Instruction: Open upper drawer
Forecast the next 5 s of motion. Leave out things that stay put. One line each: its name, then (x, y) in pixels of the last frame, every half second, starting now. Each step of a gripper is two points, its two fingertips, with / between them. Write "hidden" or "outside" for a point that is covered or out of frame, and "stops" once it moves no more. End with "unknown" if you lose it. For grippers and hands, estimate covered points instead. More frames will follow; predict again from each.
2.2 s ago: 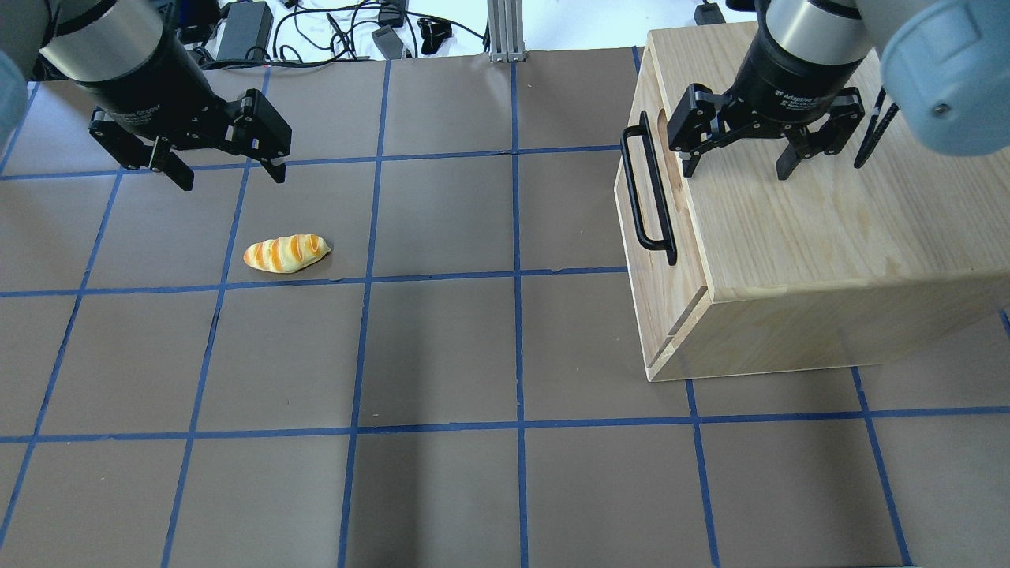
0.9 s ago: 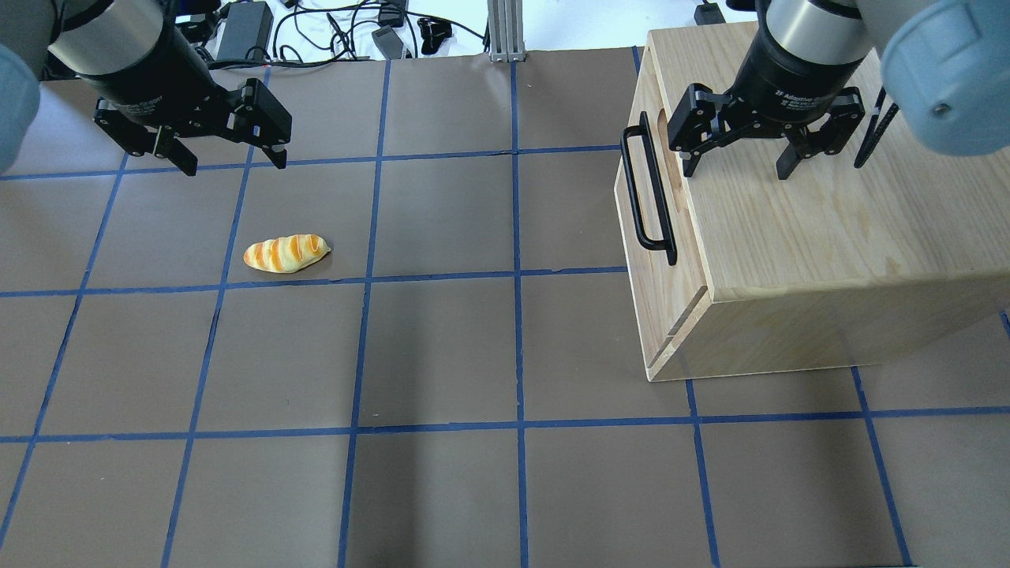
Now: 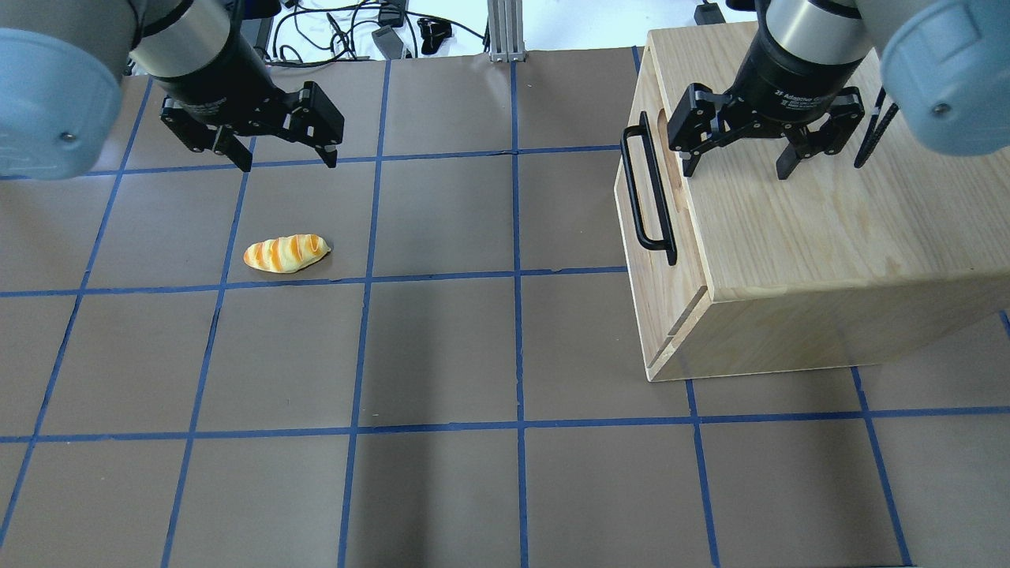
robot's left gripper: (255, 165)/(333, 161) (362, 161)/(435, 157) (466, 177)/(535, 165) (523, 189)/(590, 167) (550, 191)/(616, 162) (561, 197)/(626, 166) (570, 202)/(635, 168) (575, 213)/(639, 180) (577, 217)/(640, 185) (572, 217)/(635, 186) (562, 214)/(625, 185)

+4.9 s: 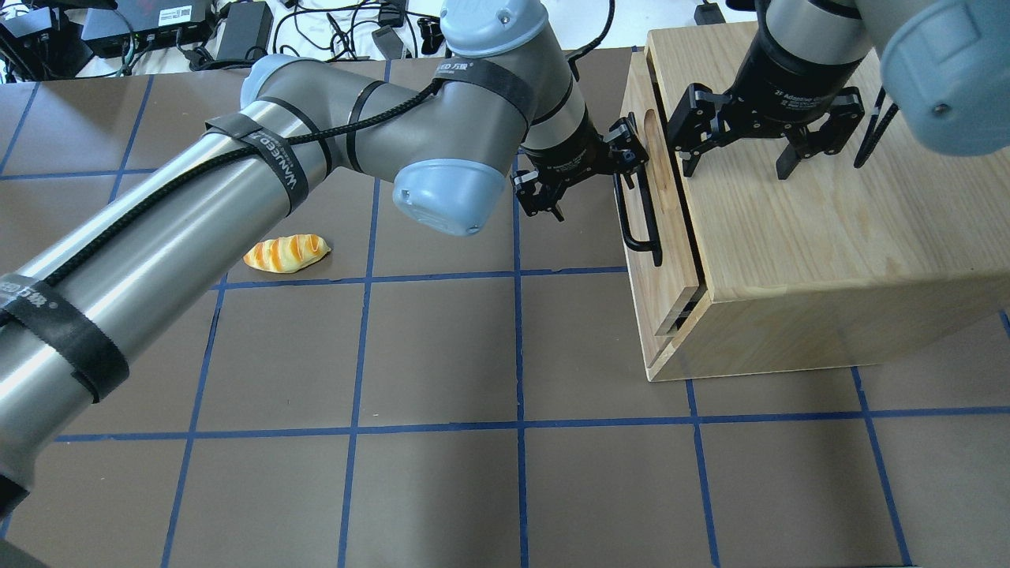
wooden drawer with black handle: (761, 197) (754, 197) (746, 199) (741, 199) (708, 200) (688, 201) (670, 202) (647, 203) (634, 204) stops
robot's left gripper: (564, 215)/(627, 185) (554, 212)/(618, 184) (548, 210)/(611, 182) (536, 211)/(599, 182) (513, 206)/(576, 177) (492, 202)/(553, 172) (471, 200)/(533, 170) (448, 196)/(509, 165) (436, 194)/(498, 163) (431, 190)/(494, 158) (393, 153)/(465, 125)

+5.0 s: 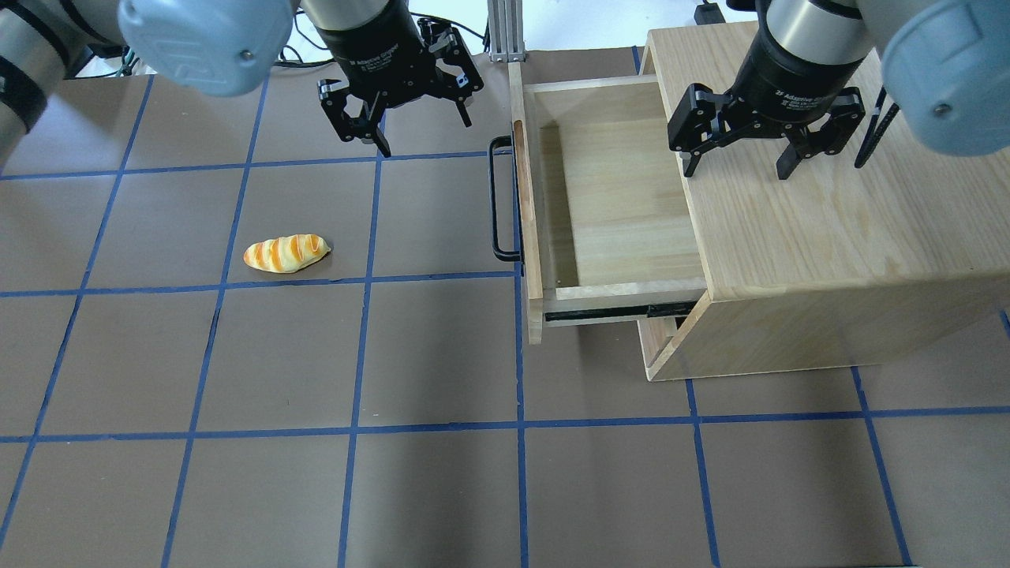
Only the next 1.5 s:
robot's left gripper: (391, 152)/(463, 124) (272, 115)/(356, 106) (182, 132)/(265, 134) (179, 153)/(261, 155)

